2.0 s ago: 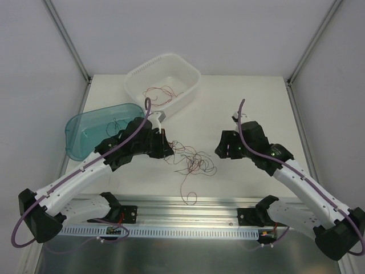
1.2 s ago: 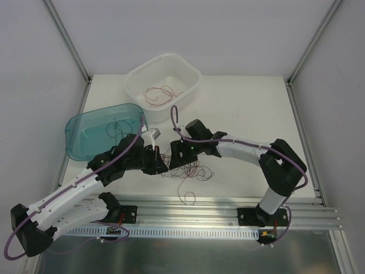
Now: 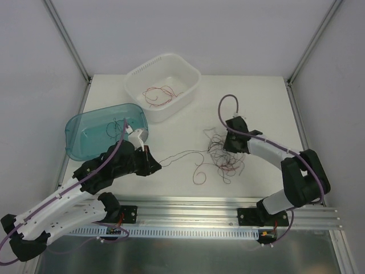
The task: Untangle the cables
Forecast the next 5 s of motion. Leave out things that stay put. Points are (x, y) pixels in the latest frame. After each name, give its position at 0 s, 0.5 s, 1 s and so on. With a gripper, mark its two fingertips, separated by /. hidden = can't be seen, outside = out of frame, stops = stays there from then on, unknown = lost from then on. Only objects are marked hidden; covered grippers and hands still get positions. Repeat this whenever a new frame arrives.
thin black cable: (192, 155) (148, 155) (151, 136) (155, 116) (118, 113) (97, 137) (92, 140) stops
long thin black cable: (224, 156) (256, 156) (255, 158) (253, 159) (253, 159) (253, 159) (253, 159) (230, 164) (206, 168) stops
thin black cable: (226, 159) (258, 159) (257, 161) (256, 162) (255, 162) (255, 162) (255, 162) (233, 166) (214, 169) stops
thin red cable: (217, 166) (251, 166) (248, 165) (245, 164) (245, 164) (245, 164) (245, 164) (226, 167) (206, 167) stops
robot's left gripper: (161, 166)/(161, 166) (129, 158)/(129, 158) (123, 155)/(124, 155) (138, 130)/(138, 130) (112, 120)/(113, 120) (97, 139)/(104, 134) (107, 144)/(125, 135) (133, 144)/(150, 142) (160, 160)/(176, 162) (174, 160)/(189, 161) (184, 165)/(185, 165)
robot's right gripper: (226, 149)/(226, 149) (265, 151)/(265, 151) (261, 148)/(262, 149) (234, 144)/(253, 148) (234, 155)/(253, 158) (239, 157)/(259, 161) (237, 162)/(257, 165) (195, 164)/(211, 164) (205, 152)/(224, 151) (212, 162)/(231, 163) (204, 163)/(221, 163)

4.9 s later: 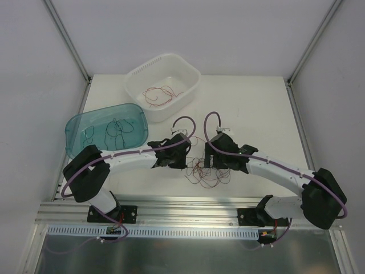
long thin black cable: (204, 168) (203, 164) (193, 144) (164, 145) (163, 154) (165, 164) (163, 161) (158, 152) (147, 146) (172, 165) (184, 177)
thin black cable: (213, 170) (213, 170) (249, 164) (253, 165) (228, 169) (221, 172) (227, 170) (242, 166) (246, 164) (238, 167) (236, 169)
thin red cable: (205, 167) (207, 167) (239, 159) (222, 158) (209, 169) (208, 171) (215, 167) (235, 154) (243, 150) (229, 165) (224, 168)
robot's left gripper: (185, 166)/(185, 166) (179, 156)/(179, 156) (136, 129)/(137, 129) (118, 127)/(118, 127) (125, 134)/(126, 134) (132, 149)/(133, 149) (128, 149)/(128, 149) (95, 147)/(96, 147) (70, 143)/(70, 143) (124, 151)/(124, 151) (145, 166)/(154, 166)
robot's right gripper: (206, 163)/(223, 164) (211, 165)/(212, 165) (250, 156)/(250, 157) (262, 157)/(265, 158) (234, 153)/(249, 156) (199, 154)/(215, 151) (207, 157)/(210, 157) (272, 136)/(272, 136) (279, 138)/(279, 138) (252, 149)/(254, 149) (233, 148)/(249, 150)

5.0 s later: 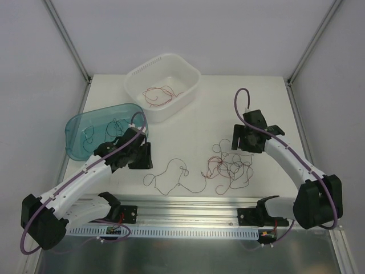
long thin black cable: (184, 177) (184, 177) (182, 176) (180, 173) (176, 162) (172, 156) (164, 159) (167, 164) (170, 166) (180, 167) (186, 165)
thin black cable: (236, 169) (236, 169) (235, 169) (231, 167) (236, 166) (246, 164) (242, 165) (239, 167) stops
thin red cable: (224, 168) (224, 168) (224, 169) (222, 170) (229, 166) (243, 164) (245, 167) (241, 167) stops
robot's left gripper: (144, 166)/(152, 166) (177, 164)/(194, 166) (200, 173)/(206, 174) (198, 166)/(199, 167) (174, 144)/(174, 144) (148, 138)/(149, 138) (132, 132)/(132, 132) (137, 145)/(137, 145) (143, 157)/(162, 159) (192, 158)/(205, 171) (207, 162)/(215, 173)
robot's right gripper: (234, 148)/(249, 150) (231, 150)/(250, 152) (226, 155)/(244, 160) (216, 158)/(230, 162) (239, 162)/(239, 162) (256, 152)/(256, 152) (255, 150)/(266, 157) (236, 152)/(250, 156) (230, 156)/(245, 160) (237, 151)/(254, 156) (237, 155)/(253, 161)

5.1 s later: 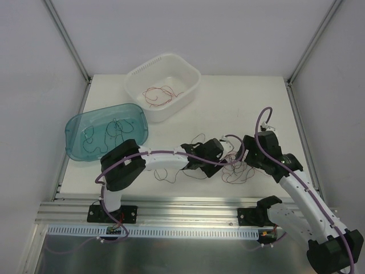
long thin black cable: (186, 164) (186, 166) (185, 167) (185, 168) (182, 173) (181, 175) (175, 172) (163, 166) (157, 164) (157, 167) (160, 168)
thin black cable: (238, 167) (238, 167) (238, 167) (237, 167) (230, 169) (226, 170) (233, 170) (255, 155) (255, 153) (244, 164) (244, 165)
thin red cable: (240, 167) (240, 167) (240, 167) (238, 168) (233, 169) (229, 169) (226, 169) (249, 155) (249, 153) (238, 160) (238, 161)
robot's left gripper: (206, 160)/(214, 171) (206, 157)/(213, 169) (217, 159)/(220, 168) (216, 163)/(216, 163) (204, 171)/(205, 171) (200, 174)/(200, 174) (188, 168)/(189, 168) (162, 153)/(163, 153) (157, 150)/(158, 150) (151, 163)/(153, 162) (140, 170)/(158, 161)
robot's right gripper: (237, 155)/(254, 161) (236, 156)/(252, 161) (238, 159)/(255, 165) (235, 159)/(251, 164) (228, 156)/(243, 162) (217, 154)/(231, 159) (230, 156)/(230, 156) (276, 128)/(276, 128) (255, 138)/(255, 138) (229, 148)/(244, 154) (224, 149)/(242, 154)

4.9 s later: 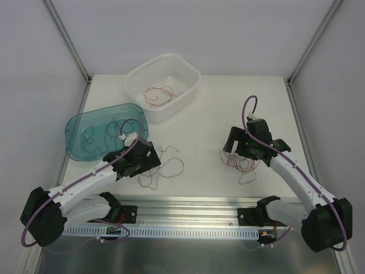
long thin black cable: (160, 168) (160, 168) (159, 169) (169, 163) (150, 122) (123, 123) (109, 131) (112, 135) (112, 135) (109, 134) (108, 134)
thin black cable: (244, 165) (244, 165) (244, 165) (244, 165) (244, 165) (244, 165) (244, 165) (244, 165) (244, 165) (216, 167) (206, 166)
thin red cable: (238, 161) (238, 161) (238, 161) (238, 161) (238, 161) (238, 161) (238, 161) (238, 161) (238, 161) (211, 162) (201, 161)
robot's left gripper: (141, 170)/(159, 162) (139, 175)/(156, 166) (147, 170)/(150, 168) (160, 155)/(160, 155) (136, 107)/(136, 107) (95, 108)/(95, 108) (106, 125)/(106, 125) (99, 138)/(110, 127) (111, 135)/(128, 127) (129, 142)/(146, 139) (159, 157)/(176, 159)
robot's right gripper: (224, 149)/(242, 153) (223, 154)/(241, 157) (222, 156)/(240, 159) (223, 155)/(240, 158) (230, 156)/(249, 159) (232, 158)/(251, 161) (233, 159)/(252, 162) (236, 161)/(255, 164) (240, 162)/(259, 166) (206, 167)/(221, 166) (209, 158)/(222, 160)

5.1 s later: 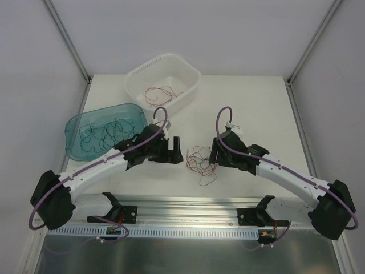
thin black cable: (205, 166) (205, 166) (200, 167) (205, 164) (201, 164) (201, 164) hidden (211, 157) (252, 139) (268, 134) (245, 145)
thin red cable: (200, 161) (200, 161) (197, 160) (201, 152) (196, 152) (195, 151) (195, 150) (189, 149) (176, 147) (173, 150) (175, 155)
robot's left gripper: (165, 157)/(183, 158) (182, 160)/(190, 160) (185, 160)/(185, 160) (182, 157)/(182, 157) (183, 152)/(184, 152) (184, 153)/(184, 153) (184, 152)/(184, 152) (171, 152)/(171, 152) (155, 152)/(155, 152) (165, 163)/(169, 163) (172, 157)/(189, 162)
robot's right gripper: (210, 158)/(223, 161) (205, 158)/(216, 162) (205, 164)/(208, 165) (215, 153)/(215, 153) (212, 153)/(220, 153) (188, 171)/(197, 166) (188, 170)/(194, 168) (211, 158)/(211, 158) (269, 133)/(269, 133) (250, 122)/(250, 122) (234, 128)/(234, 128)

